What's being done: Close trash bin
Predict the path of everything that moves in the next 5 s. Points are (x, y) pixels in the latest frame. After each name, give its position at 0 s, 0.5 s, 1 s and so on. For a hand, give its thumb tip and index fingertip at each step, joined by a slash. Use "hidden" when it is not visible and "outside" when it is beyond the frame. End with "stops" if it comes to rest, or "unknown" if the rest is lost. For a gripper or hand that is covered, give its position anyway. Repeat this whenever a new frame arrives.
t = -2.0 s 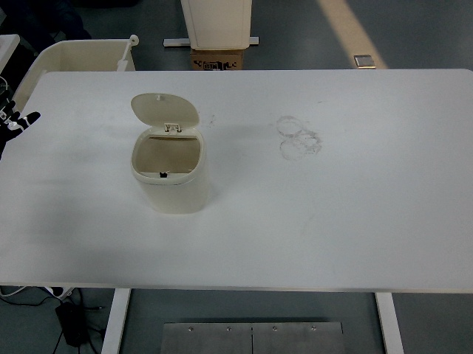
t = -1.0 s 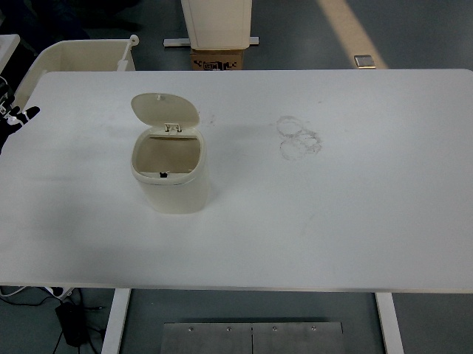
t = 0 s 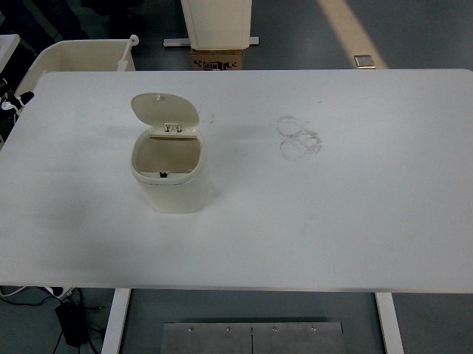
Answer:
small cream lidded trash bin: (170, 155) (170, 155) (170, 155) (170, 155) (170, 155) (170, 155) (170, 155) (170, 158) (170, 166) stops
black and white robot hand: (33, 94)/(9, 84) (35, 95)/(11, 86) (58, 76)/(36, 64) (102, 33)/(86, 5) (165, 49)/(154, 5) (190, 94)/(192, 33) (189, 124)/(199, 61) (180, 143)/(194, 81) (173, 166)/(188, 106) (172, 185)/(187, 127) (172, 197)/(186, 142)

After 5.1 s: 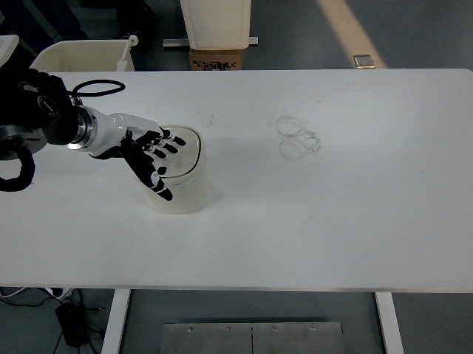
black and white robot hand: (171, 199)/(186, 144) (171, 199)/(184, 143) (172, 190)/(185, 134) (171, 194)/(185, 138) (170, 198)/(183, 143) (171, 198)/(183, 144) (181, 195)/(195, 139) (187, 198)/(203, 142) (188, 200)/(204, 143) (187, 199)/(202, 142) (203, 114)/(213, 56)

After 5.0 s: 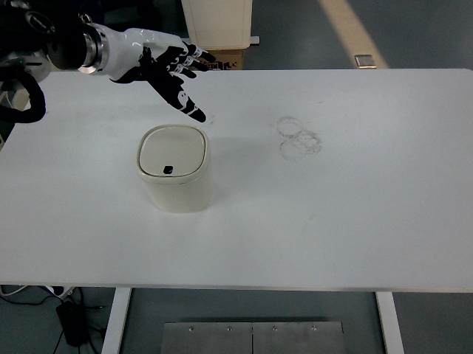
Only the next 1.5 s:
black and white robot hand: (205, 121)/(216, 60) (180, 16)/(177, 0) outside outside

